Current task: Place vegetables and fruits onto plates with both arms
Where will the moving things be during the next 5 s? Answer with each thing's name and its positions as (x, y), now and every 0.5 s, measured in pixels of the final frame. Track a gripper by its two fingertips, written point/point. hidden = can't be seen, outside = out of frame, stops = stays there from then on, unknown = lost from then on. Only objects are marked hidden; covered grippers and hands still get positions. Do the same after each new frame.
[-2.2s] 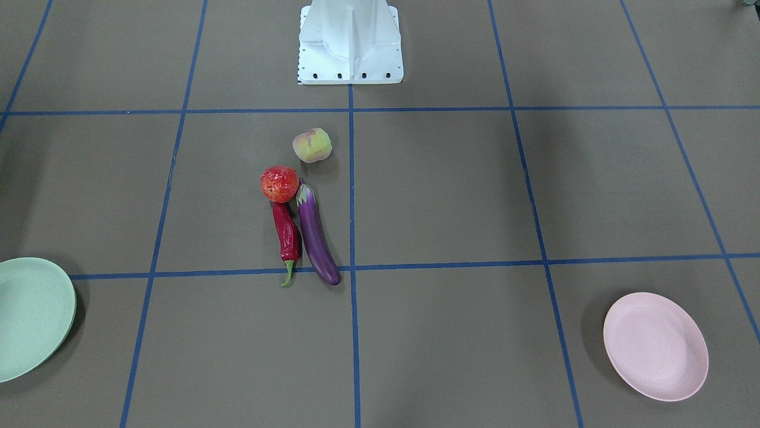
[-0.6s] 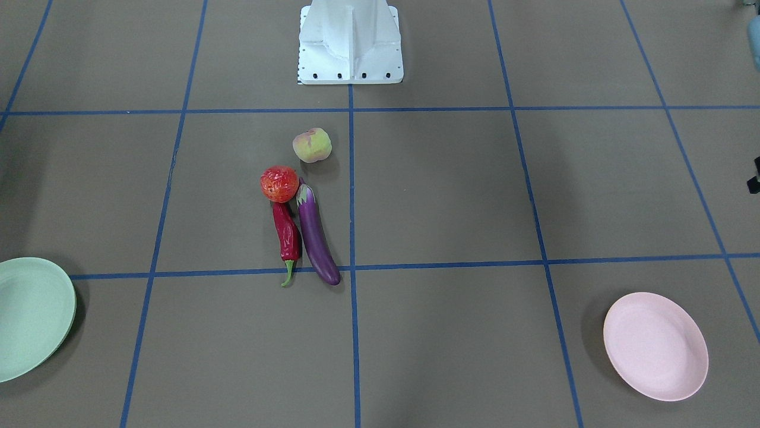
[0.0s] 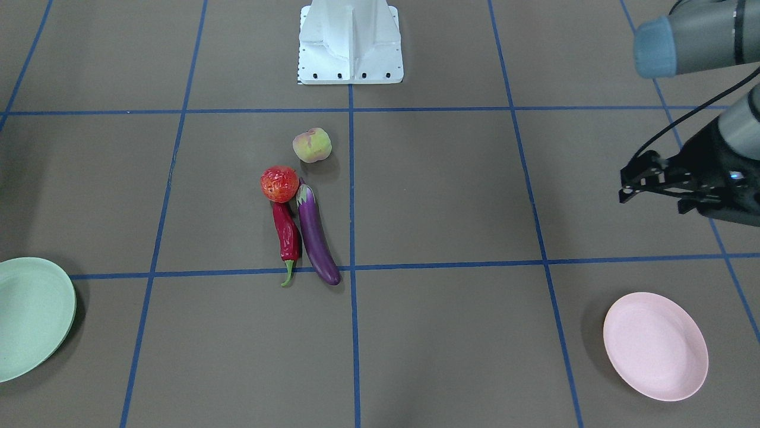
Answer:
purple eggplant: (316, 234) (316, 234) (316, 234) (316, 234) (316, 234) (316, 234) (317, 234) (319, 234) (321, 235) (325, 236) (350, 245)
robot's left gripper: (674, 210)/(620, 199) (536, 216)/(486, 211) (420, 240)/(371, 246) (383, 261)/(337, 272) (366, 268)/(322, 280) (352, 261)/(310, 272) (350, 260)/(311, 270) (337, 262)/(314, 268) (336, 261)/(315, 266) (338, 267)/(321, 271) (352, 273)/(333, 278)

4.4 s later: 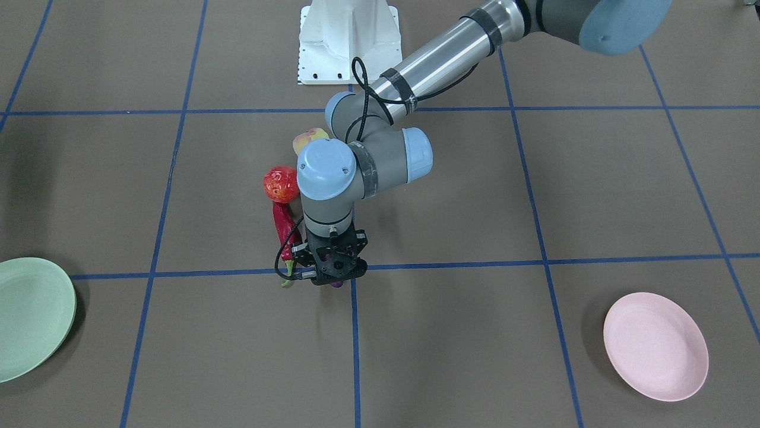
purple eggplant: (322, 235) (347, 244) (373, 253) (463, 282) (564, 314) (649, 340) (663, 341) (660, 337) (661, 334) (672, 335) (667, 336)
robot's left gripper: (337, 266)/(320, 269) (350, 272)/(330, 277) (389, 288)/(368, 296) (461, 315)/(441, 324) (613, 362)/(592, 372) (693, 382)/(674, 392) (714, 383)/(695, 393) (689, 371)/(671, 380) (696, 366)/(678, 375) (710, 368)/(688, 378) (738, 366)/(691, 387)
robot's right gripper: outside outside (1, 232)/outside (126, 212)/(72, 217) (201, 189)/(152, 193) (248, 179)/(203, 184) (266, 173)/(222, 178) (275, 170)/(233, 175) (277, 170)/(234, 175) (277, 170)/(234, 175) (282, 168)/(240, 173)

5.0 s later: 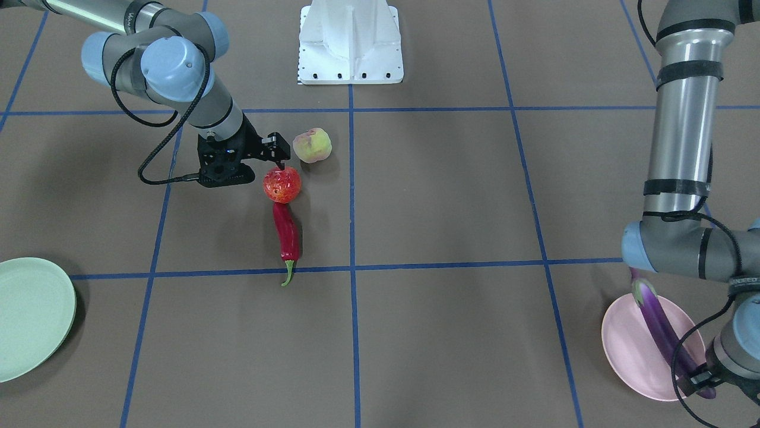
round red fruit: (281, 184) (282, 185) (282, 185) (283, 185) (283, 185) (282, 185) (276, 182) (246, 188) (169, 211) (92, 234) (33, 258)
robot's left gripper: (738, 366)/(691, 387) (746, 371)/(698, 392) (749, 372)/(701, 393) (752, 373)/(704, 394) (754, 374)/(706, 396) outside/(712, 398) (725, 372)/(674, 393) (609, 346)/(559, 366) (462, 285)/(413, 302) (355, 224)/(308, 237) (327, 215)/(282, 225)
robot's right gripper: (282, 168)/(240, 173) (292, 173)/(250, 179) (298, 177)/(256, 182) (299, 177)/(258, 182) (299, 180)/(258, 184) (303, 182)/(265, 187) (300, 182)/(266, 186) (277, 180)/(239, 182) (219, 198)/(177, 198) (122, 230)/(73, 234) (44, 251)/outside

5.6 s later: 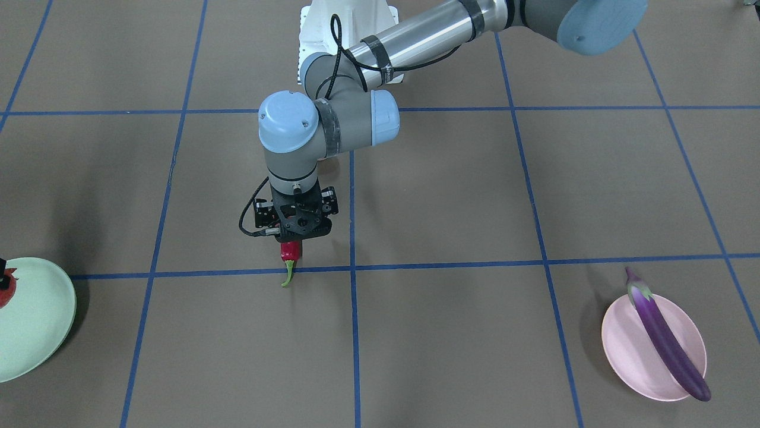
red chili pepper: (286, 239) (286, 239) (286, 239) (286, 239) (281, 243) (276, 246) (296, 260) (347, 285) (399, 310) (502, 330) (614, 350)
round red fruit: (0, 287) hidden hidden hidden hidden hidden (0, 305) stops
robot's left gripper: (318, 224)/(274, 231) (315, 226)/(272, 232) (310, 229)/(268, 235) (305, 229)/(269, 234) (289, 230)/(274, 232) (278, 233)/(261, 236) (283, 235)/(265, 239) (304, 242)/(285, 248) (393, 289)/(373, 295) (517, 327)/(498, 332) (632, 339)/(615, 349)
robot's right gripper: (4, 284)/outside outside outside outside outside outside outside outside (15, 299)/outside (104, 268)/(52, 274) (223, 221)/(177, 224)

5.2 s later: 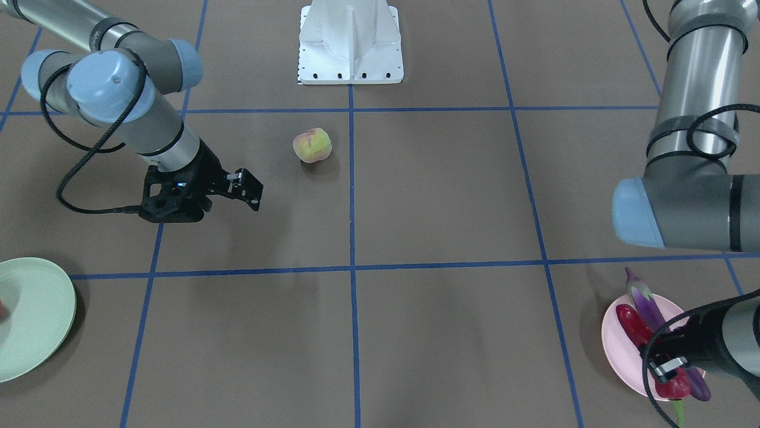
red chili pepper: (655, 357) (683, 374) (680, 376) (673, 376) (666, 376) (661, 376) stops
yellow-green peach: (312, 145) (312, 145) (312, 145) (312, 145) (312, 145) (312, 145) (312, 145) (312, 145) (313, 145) (314, 143) (295, 152)
robot's left gripper: (657, 343)/(640, 353) (686, 360)/(672, 372) (674, 370)/(662, 382) (652, 362)/(641, 373) (667, 364)/(655, 374) (703, 362)/(667, 390) (713, 365)/(674, 395) (715, 366)/(676, 397) (715, 366)/(676, 397) (713, 366)/(674, 397) (697, 367)/(656, 398)
robot's right gripper: (254, 209)/(209, 210) (305, 179)/(262, 178) (321, 166)/(280, 165) (320, 165)/(279, 164) (320, 165)/(279, 164) (326, 159)/(285, 159) (332, 150)/(293, 150) (330, 147)/(292, 147) (332, 145)/(294, 145) (332, 142)/(297, 142) (326, 149)/(290, 150)

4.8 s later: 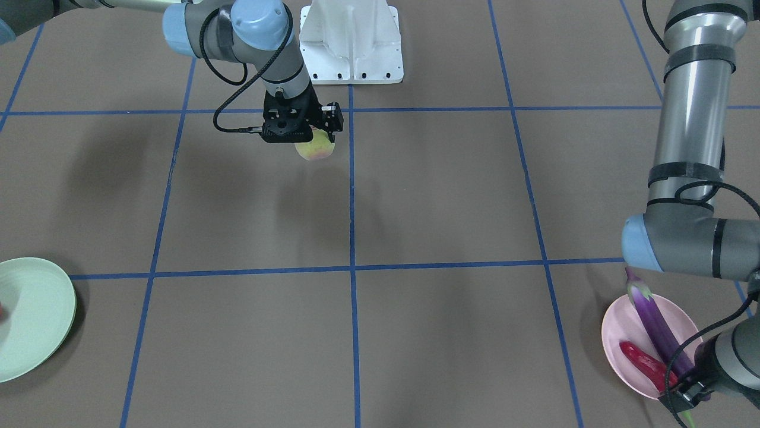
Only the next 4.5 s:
yellow-green peach: (315, 141) (261, 171) (207, 201) (152, 231) (100, 269) (54, 302) (39, 316) (25, 330) (17, 339) (35, 328)
robot's left gripper: (706, 367)/(666, 398) (686, 361)/(643, 391) (684, 309)/(639, 326) (719, 261)/(671, 269) (732, 253)/(686, 263) (746, 253)/(698, 265) outside/(720, 259) outside/(723, 258) outside/(724, 253) outside/(731, 220)
robot's right gripper: (331, 142)/(296, 143) (302, 171)/(263, 174) (241, 204)/(196, 207) (172, 228)/(123, 233) (122, 256)/(70, 263) (72, 294)/(20, 305) (35, 301)/outside (35, 301)/outside (18, 285)/outside outside

